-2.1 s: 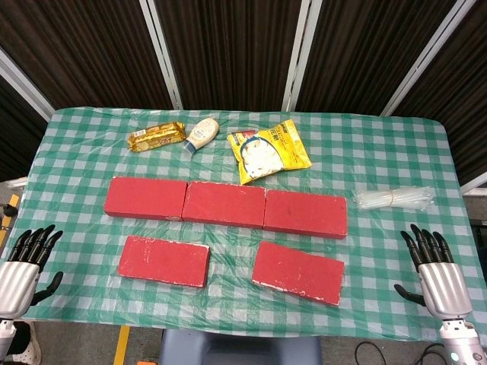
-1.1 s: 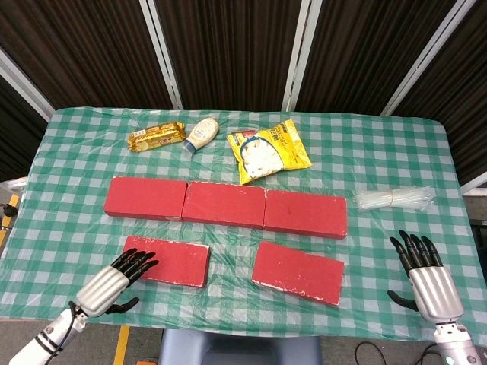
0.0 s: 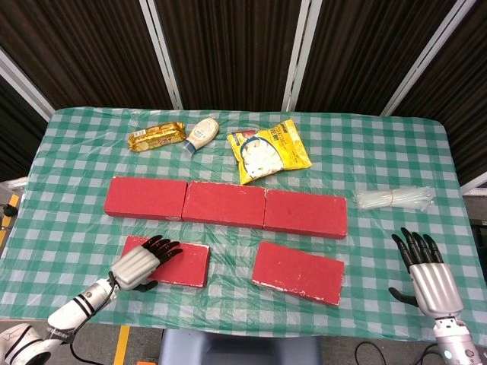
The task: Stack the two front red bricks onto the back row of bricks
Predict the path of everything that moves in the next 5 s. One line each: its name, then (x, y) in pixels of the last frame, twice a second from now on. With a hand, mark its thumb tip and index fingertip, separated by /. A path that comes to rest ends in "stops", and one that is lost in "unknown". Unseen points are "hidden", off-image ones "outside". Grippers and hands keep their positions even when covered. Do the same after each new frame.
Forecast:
red brick: (164, 261) (164, 260) (165, 259) (165, 259) (164, 259) (163, 257) (162, 255) (160, 255) (160, 250) (169, 222) (185, 198)
left robot hand: (157, 282)/(182, 250) (157, 281)/(183, 249) (159, 281)/(184, 249) (160, 280)/(185, 247) (160, 279)/(184, 246) (160, 277)/(183, 244) (159, 275)/(183, 242) (157, 275)/(179, 241) (155, 271)/(179, 235) (167, 243)/(188, 206) (183, 216)/(204, 182)

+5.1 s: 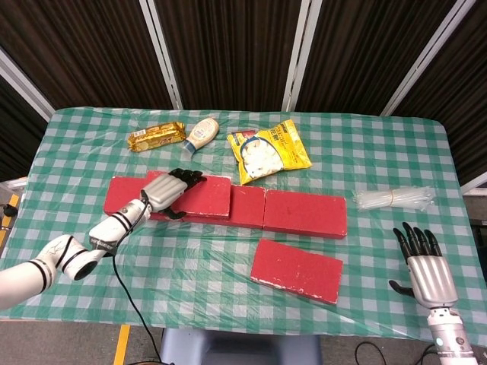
left robot hand: (185, 213)/(206, 179) (189, 214)/(210, 180) (188, 215)/(209, 182) (186, 217)/(206, 183) (186, 217)/(206, 183) (186, 215)/(208, 183) (186, 214)/(208, 182) (154, 238)/(175, 200) (89, 276)/(99, 235) (77, 282)/(83, 240) (79, 282)/(85, 240)
right robot hand: (390, 281)/(394, 229) (391, 281)/(395, 229) (389, 282)/(393, 230) (390, 282)/(394, 230) (390, 282)/(394, 230) (391, 282)/(395, 230) (391, 282)/(395, 230) (373, 286)/(374, 232) (339, 294)/(334, 239) (302, 302)/(297, 247) (295, 298)/(294, 246)

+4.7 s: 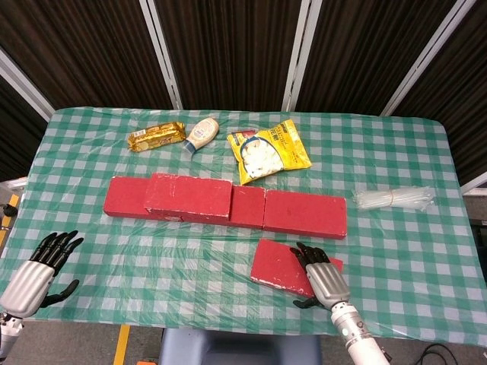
red brick: (297, 271) (297, 271) (298, 265) (294, 264) (295, 247) (291, 198) (291, 198) (282, 196) (277, 200) (275, 204) (278, 205)
left robot hand: (77, 281)/(83, 239) (81, 283)/(87, 242) (81, 282)/(87, 241) (80, 283)/(85, 241) (79, 279)/(84, 237) (83, 268)/(88, 227) stops
right robot hand: (294, 302)/(291, 249) (296, 294)/(298, 243) (300, 289)/(301, 244) (298, 287)/(301, 242) (305, 275)/(304, 224) (298, 221)/(294, 176) (297, 217)/(291, 175) (287, 216)/(283, 173) (283, 220)/(279, 178) stops

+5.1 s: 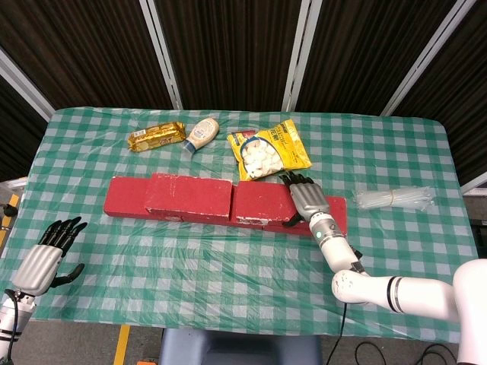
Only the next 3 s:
red brick: (279, 205) (279, 205) (279, 205) (279, 205) (276, 205) (271, 205) (269, 205)
left robot hand: (82, 265)/(86, 224) (82, 265)/(85, 224) (85, 267)/(90, 226) (91, 267)/(96, 227) (89, 267)/(95, 226) (89, 266)/(94, 226) (82, 264)/(86, 224)
right robot hand: (283, 224)/(280, 176) (283, 226)/(281, 178) (322, 205)/(336, 170) (324, 219)/(336, 195) (311, 226)/(321, 200) (306, 228)/(315, 201) (318, 231)/(327, 191)

